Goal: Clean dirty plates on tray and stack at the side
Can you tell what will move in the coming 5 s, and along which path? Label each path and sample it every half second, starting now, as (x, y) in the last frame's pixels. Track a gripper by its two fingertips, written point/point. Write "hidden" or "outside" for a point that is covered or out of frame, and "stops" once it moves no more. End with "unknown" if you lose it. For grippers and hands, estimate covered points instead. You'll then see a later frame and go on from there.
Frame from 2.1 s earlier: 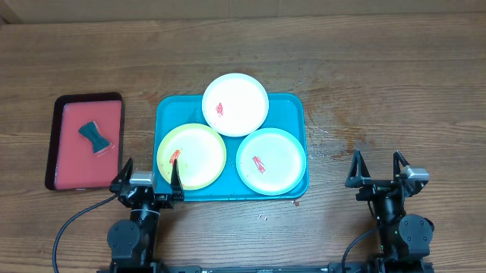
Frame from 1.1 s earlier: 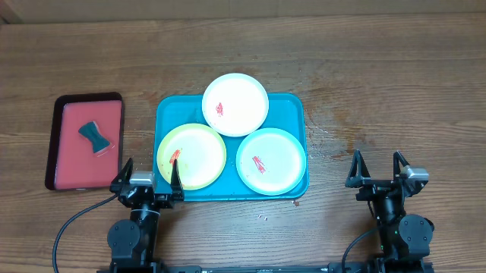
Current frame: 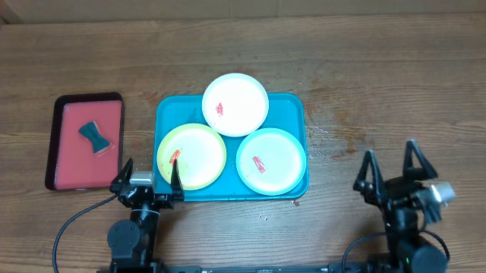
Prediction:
robot's left gripper: (132, 161)/(173, 161) (132, 160)/(173, 160) (133, 157)/(175, 160) (104, 136)/(149, 132) (46, 143)/(77, 113) (73, 146)/(94, 126) (88, 145)/(108, 128) (95, 137)/(95, 137) (97, 141)/(97, 141) (96, 138)/(96, 138) (93, 136)/(93, 135)
robot's right gripper: (363, 151)/(406, 141) (356, 119)/(402, 112) (291, 86)/(314, 77) (245, 102)/(277, 92) (224, 118)/(256, 112) (225, 127)/(254, 124) (226, 129)/(255, 126) (234, 129)/(251, 127) (224, 145)/(238, 142) (221, 154)/(231, 152) (225, 154)/(228, 153)

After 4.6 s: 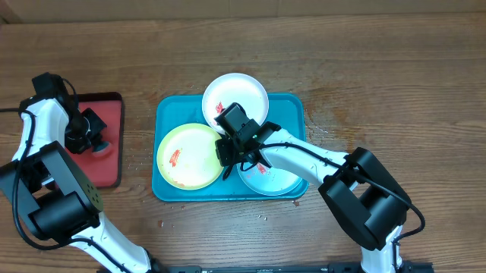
green and pink sponge: (96, 138) (95, 137) (92, 136) (96, 133) (103, 129) (125, 131) (170, 142) (187, 151) (188, 157) (187, 161) (178, 161)
robot's left gripper: (97, 139)/(97, 139) (93, 135)/(93, 135) (89, 136)/(90, 136) (77, 132)/(77, 132) (78, 137)/(78, 136) (150, 135)/(150, 135) (186, 145)/(187, 145) (190, 152)/(193, 151) (185, 154)/(192, 151) (188, 160)/(188, 160) (160, 162)/(161, 162)

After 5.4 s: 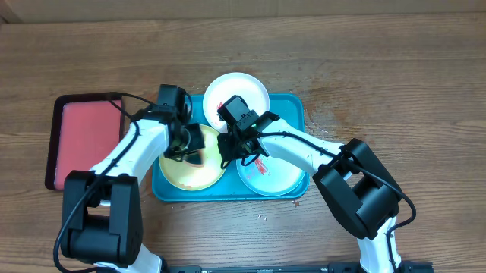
green and pink sponge: (194, 150) (191, 159) (188, 149) (194, 140) (194, 140) (194, 140) (186, 158) (161, 144) (100, 133) (96, 135) (91, 136)
yellow plate: (193, 157) (193, 157) (193, 157) (194, 157) (194, 158) (194, 159) (193, 161) (197, 163) (192, 147) (193, 128) (194, 111)
robot's left gripper: (196, 146)/(196, 146) (194, 160)/(194, 160) (180, 132)/(180, 132) (197, 157)/(197, 157) (161, 156)/(161, 156) (193, 136)/(193, 136) (178, 157)/(178, 157) (151, 137)/(151, 137) (93, 123)/(93, 123) (85, 133)/(85, 133) (85, 133)/(86, 133)
robot's right gripper: (228, 152)/(230, 151) (229, 152)/(230, 151) (229, 152)/(230, 151) (229, 151)/(230, 151) (228, 152)/(229, 151) (228, 152)/(229, 151) (228, 152)/(229, 152) (231, 152)/(231, 152) (224, 131)/(224, 131) (214, 96)/(214, 96) (201, 94)/(201, 94)

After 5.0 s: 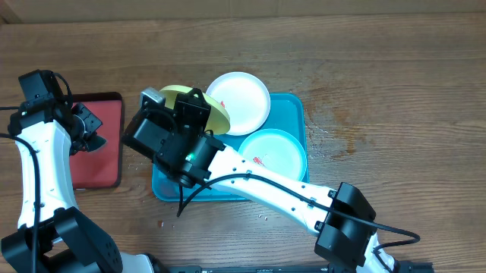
green and pink sponge: (91, 136) (91, 136) (91, 136) (91, 136) (91, 136) (81, 135) (79, 138) (90, 143) (83, 137) (71, 128) (75, 131)
yellow plate: (194, 111) (200, 118) (223, 103) (329, 75) (340, 95) (341, 100) stops
robot's left gripper: (85, 133)/(86, 133) (86, 134)/(86, 134) (86, 134)/(86, 134) (86, 134)/(86, 134) (86, 133)/(86, 133) (77, 126)/(77, 126) (77, 138)/(78, 138) (88, 141)/(88, 141) (61, 119)/(62, 119) (69, 125)/(69, 125) (71, 127)/(71, 127)
robot's right gripper: (201, 94)/(201, 94) (213, 100)/(213, 100) (264, 79)/(264, 78) (369, 80)/(369, 80) (375, 105)/(375, 105) (357, 87)/(384, 97) (284, 83)/(312, 82) (250, 101)/(283, 92) (246, 96)/(279, 87) (250, 100)/(276, 96) (259, 100)/(274, 99)

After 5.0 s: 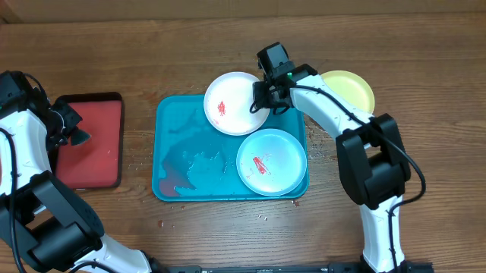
green and pink sponge: (75, 131) (75, 131) (75, 131) (78, 133) (80, 134) (95, 132) (158, 128) (189, 142) (188, 145) (178, 137) (195, 132)
white plate: (237, 103) (222, 116) (199, 144) (195, 146) (192, 147) (191, 145) (191, 142) (191, 140) (191, 140) (194, 139) (201, 136)
robot's left gripper: (71, 127)/(71, 127) (71, 127)/(71, 127) (71, 127)/(71, 127) (72, 128)/(72, 128) (73, 128)/(73, 127) (82, 126)/(82, 126) (168, 127)/(168, 127) (187, 137)/(187, 137) (173, 142)/(173, 142) (176, 127)/(176, 127) (201, 125)/(202, 125)
robot's right gripper: (259, 101)/(273, 100) (260, 108)/(260, 108) (233, 135)/(233, 135) (230, 142)/(230, 142) (227, 138)/(227, 138) (227, 136)/(227, 136) (228, 135)/(228, 135) (229, 135)/(229, 135) (229, 136)/(229, 136) (230, 137)/(230, 137) (236, 134)/(237, 134)

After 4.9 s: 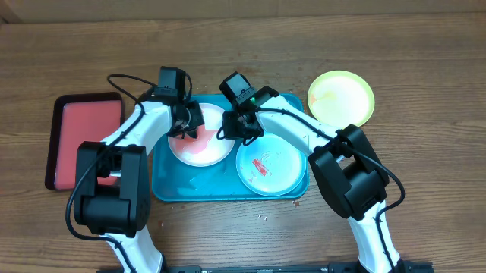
green and pink sponge: (193, 129) (202, 144) (184, 148) (189, 135) (201, 136) (171, 131) (124, 131) (73, 136) (70, 141) stops
white plate: (201, 135) (198, 139) (193, 141) (194, 139) (197, 140) (198, 137) (199, 131) (199, 125) (195, 119) (202, 124) (237, 91)
robot's left gripper: (195, 123)/(195, 123) (216, 142)/(216, 142) (182, 146)/(182, 146) (179, 126)/(179, 126) (207, 130)/(207, 130) (164, 136)/(164, 136) (119, 113)/(120, 112) (65, 132)/(65, 132) (62, 139)/(62, 139) stops
robot's right gripper: (236, 134)/(236, 134) (236, 134)/(236, 134) (229, 138)/(229, 138) (231, 137)/(231, 137) (233, 137)/(233, 137) (233, 133)/(233, 133) (238, 108)/(238, 108) (220, 102)/(220, 102) (199, 102)/(199, 102) (208, 102)/(208, 102) (266, 77)/(266, 77)

